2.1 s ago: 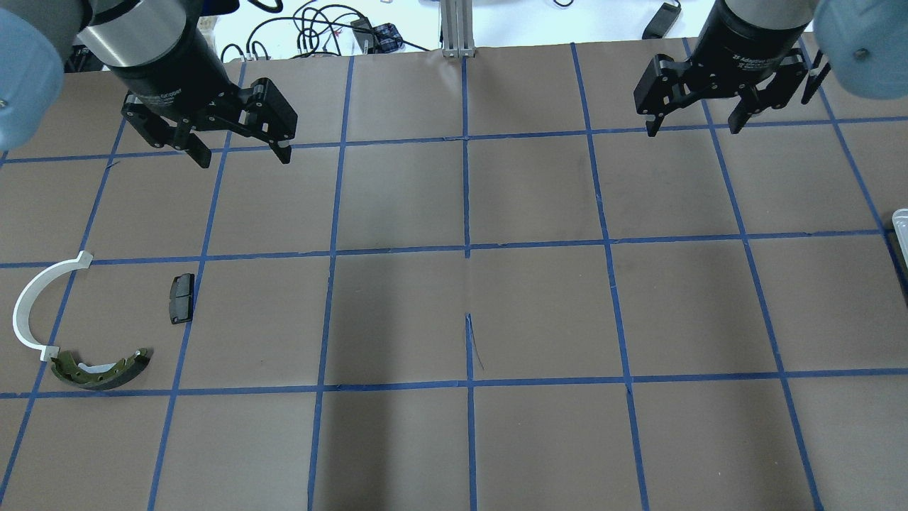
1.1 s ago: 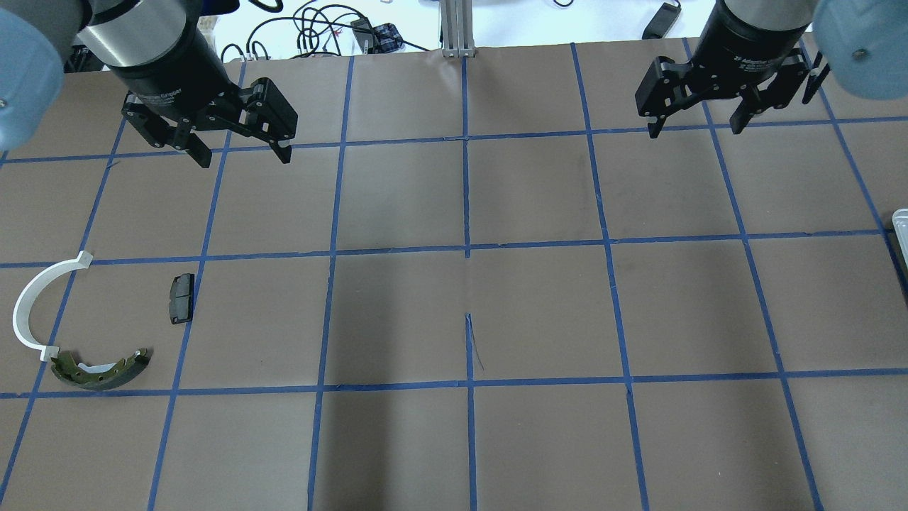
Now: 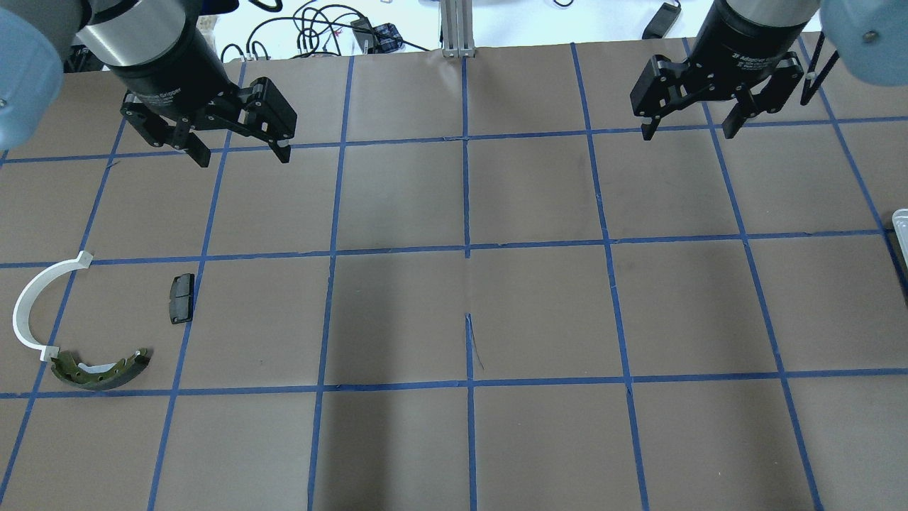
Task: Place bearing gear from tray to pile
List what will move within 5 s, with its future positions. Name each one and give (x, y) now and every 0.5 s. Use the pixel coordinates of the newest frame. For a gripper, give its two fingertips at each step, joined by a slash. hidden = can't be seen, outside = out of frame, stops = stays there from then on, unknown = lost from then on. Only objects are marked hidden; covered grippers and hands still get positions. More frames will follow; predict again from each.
robot's right gripper: (650, 134)/(726, 133) (801, 140)/(880, 134) outside outside outside outside outside outside outside outside outside

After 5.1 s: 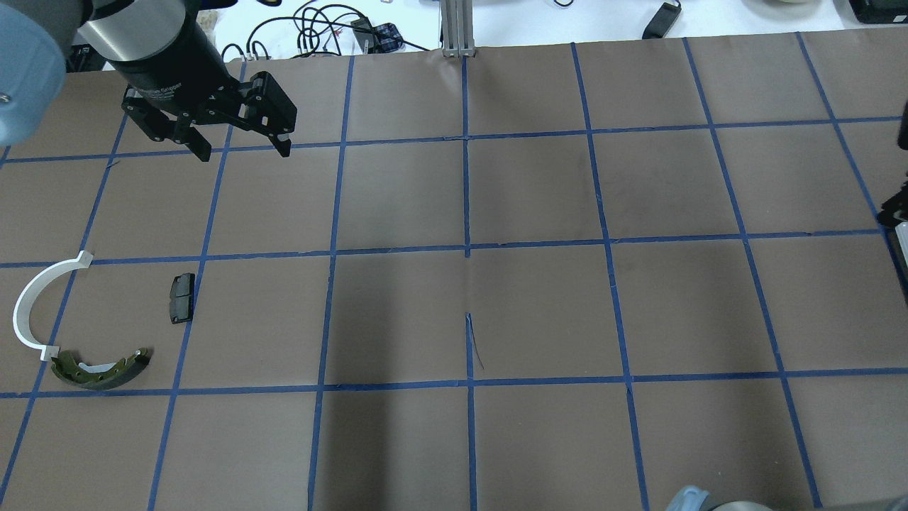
small black bearing gear: hidden (681, 207) (539, 221) (476, 245) (464, 257) stops
robot's left gripper: (213, 156)/(286, 151) (214, 156)/(286, 151) (213, 157)/(286, 152) (212, 157)/(285, 152) (212, 156)/(285, 152) (228, 161)/(299, 156) (363, 202)/(428, 194) (429, 255)/(485, 254) (441, 255)/(492, 255) stops
robot's right gripper: (893, 223)/(896, 211) (696, 208)/(706, 200) (536, 220)/(549, 217) (471, 244)/(484, 244) (460, 240)/(497, 239) (533, 202)/(588, 191) (733, 192)/(783, 172) outside outside outside outside

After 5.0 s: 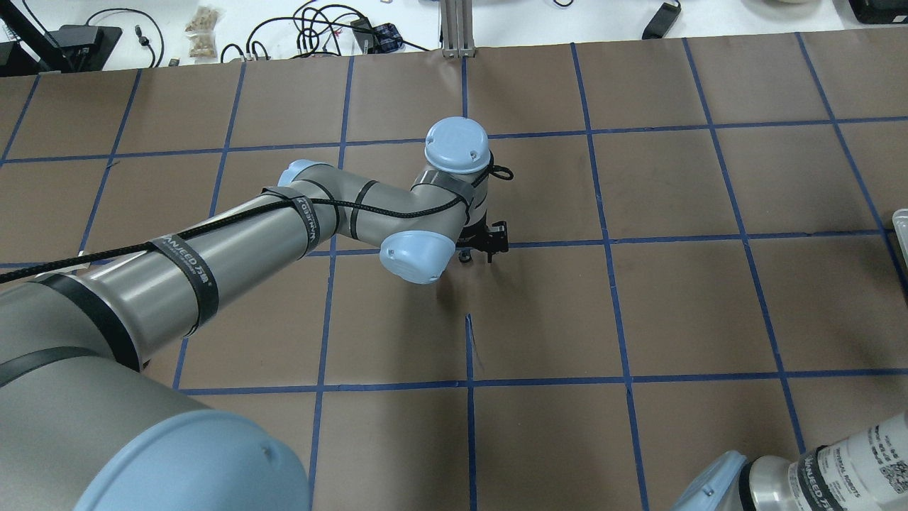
small black bearing gear: (464, 257) (450, 245) (436, 234) (378, 227) (278, 223) (214, 234) (174, 254) (140, 273) stops
small black bearing gear: hidden hidden hidden hidden (594, 220) (567, 228) (521, 241) (480, 253) stops
robot's left gripper: (439, 260)/(487, 258) (451, 259)/(476, 258) (450, 243)/(463, 242) (382, 214)/(394, 215) (271, 214)/(283, 215) (201, 230)/(213, 231) (154, 248)/(166, 249) (131, 275)/(145, 275) (120, 253)/(164, 254) (240, 212)/(289, 210) (374, 211)/(422, 201)
robot's right gripper: outside outside outside (822, 220)/(836, 217) (655, 220)/(671, 221) (515, 235)/(528, 239) (477, 245)/(489, 250) (480, 227)/(517, 234) (531, 140)/(590, 141) (581, 123)/(653, 122) (606, 140)/(677, 138)

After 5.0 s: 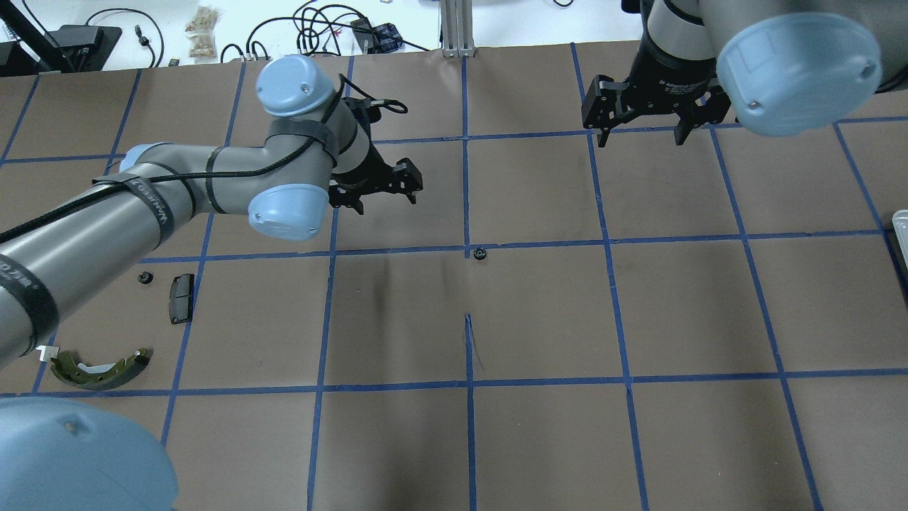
small black bearing gear: (480, 253) (480, 253) (480, 253) (480, 253) (480, 253) (480, 253) (480, 253) (480, 253) (479, 252) (427, 230) (334, 217)
robot's left gripper: (365, 210)/(413, 200) (430, 228)/(479, 219) (453, 251)/(501, 245) (458, 262)/(506, 258) (467, 255)/(504, 252) (468, 246)/(501, 244) (466, 253)/(495, 251) (467, 253)/(493, 251) (474, 250)/(485, 249) (440, 230)/(451, 229) (324, 206)/(337, 207)

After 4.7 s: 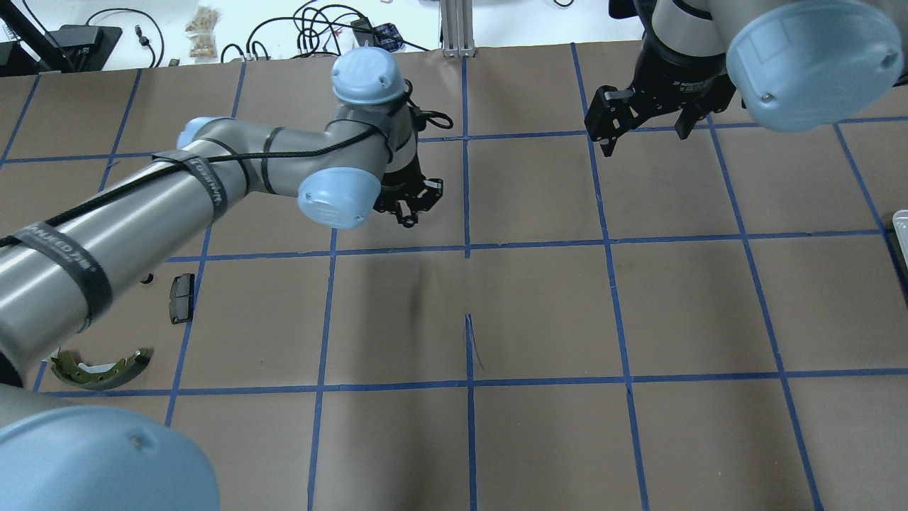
small black bearing gear: (409, 221) (291, 214) (205, 234) (148, 273) (143, 282) (139, 291) stops
robot's left gripper: (401, 219)/(413, 219) (285, 208)/(297, 208) (198, 232)/(210, 234) (144, 269)/(155, 271) (127, 282)/(137, 283) (111, 274)/(138, 278) (127, 234)/(174, 239) (219, 185)/(277, 183) (232, 156)/(300, 148) (215, 158)/(288, 149) (217, 162)/(290, 153)

